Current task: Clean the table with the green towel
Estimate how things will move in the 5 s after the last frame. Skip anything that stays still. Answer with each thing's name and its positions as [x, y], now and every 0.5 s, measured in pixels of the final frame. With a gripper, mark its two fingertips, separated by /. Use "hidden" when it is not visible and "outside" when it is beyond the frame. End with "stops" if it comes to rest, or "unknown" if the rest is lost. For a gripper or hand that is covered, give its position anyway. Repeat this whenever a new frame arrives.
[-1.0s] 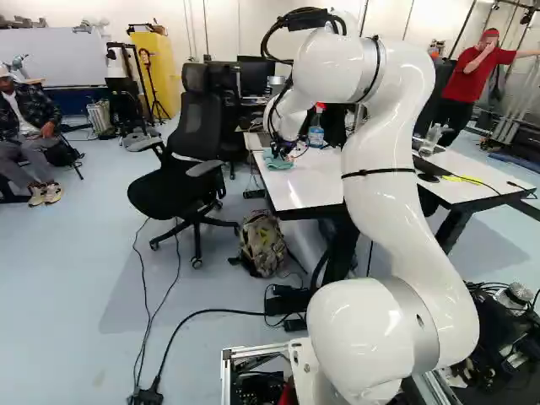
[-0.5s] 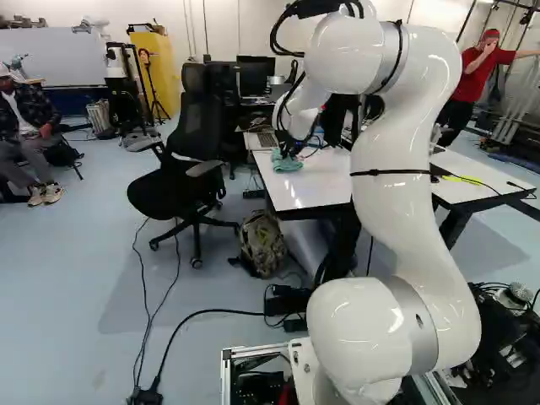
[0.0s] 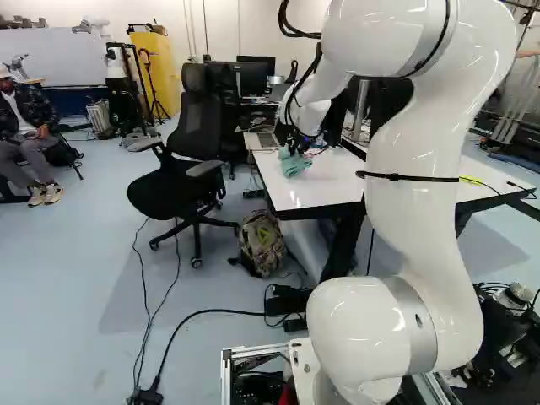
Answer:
green towel: [294, 161] [303, 160] [315, 165] [325, 168] [332, 161] [341, 158] [351, 161] [361, 165] [367, 170] [367, 175] [367, 175]
robot's right gripper: [291, 156]/[295, 156] [300, 155]/[304, 155] [311, 158]/[315, 159] [321, 161]/[326, 162] [326, 154]/[331, 155] [338, 149]/[343, 150] [349, 149]/[354, 150] [360, 149]/[366, 150] [358, 147]/[380, 150] [354, 140]/[389, 145] [352, 141]/[388, 146]

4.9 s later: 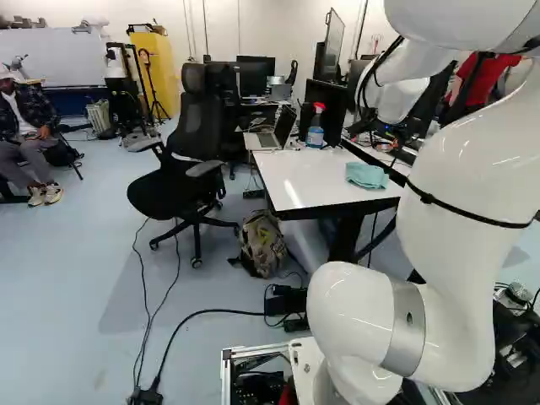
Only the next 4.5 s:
robot's right gripper: [353, 140]/[389, 146] [344, 142]/[381, 147] [335, 144]/[372, 148] [334, 144]/[371, 149] [329, 147]/[366, 151] [320, 152]/[355, 155] [306, 160]/[341, 162] [293, 170]/[328, 171] [284, 178]/[320, 177] [280, 183]/[316, 182]

